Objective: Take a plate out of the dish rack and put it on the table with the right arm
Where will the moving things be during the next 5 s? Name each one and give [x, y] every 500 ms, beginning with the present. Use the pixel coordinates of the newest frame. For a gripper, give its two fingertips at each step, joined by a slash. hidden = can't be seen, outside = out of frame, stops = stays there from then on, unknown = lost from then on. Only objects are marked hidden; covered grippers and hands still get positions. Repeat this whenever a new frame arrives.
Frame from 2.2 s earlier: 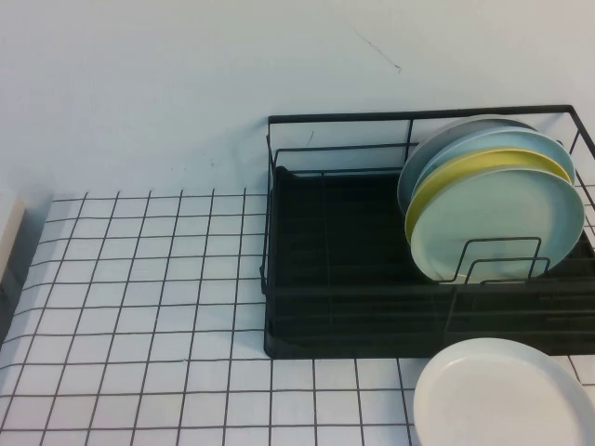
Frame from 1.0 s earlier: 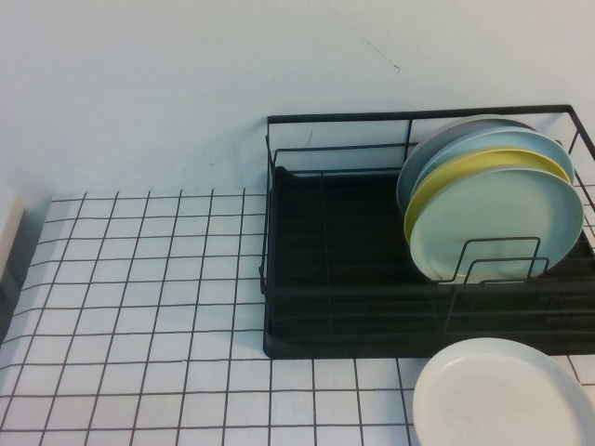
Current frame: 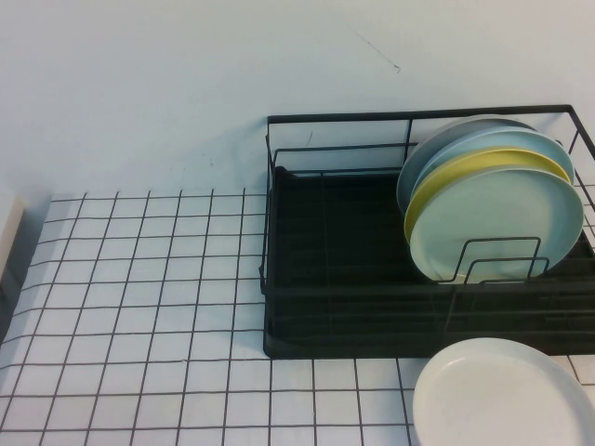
pale green plate: [496, 225] [496, 225] [496, 225] [496, 225] [496, 225] [496, 225] [495, 226] [493, 227] [503, 185] [522, 114] [520, 198]
right gripper: outside outside outside outside outside [559, 210]/[587, 258] [554, 220]/[572, 257] [550, 230]/[558, 256] outside outside outside

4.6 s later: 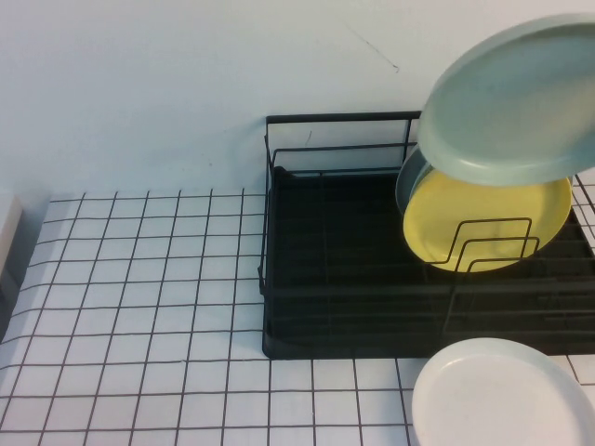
pale green plate: [526, 99] [518, 222] [510, 345] [507, 401] [509, 413] stops

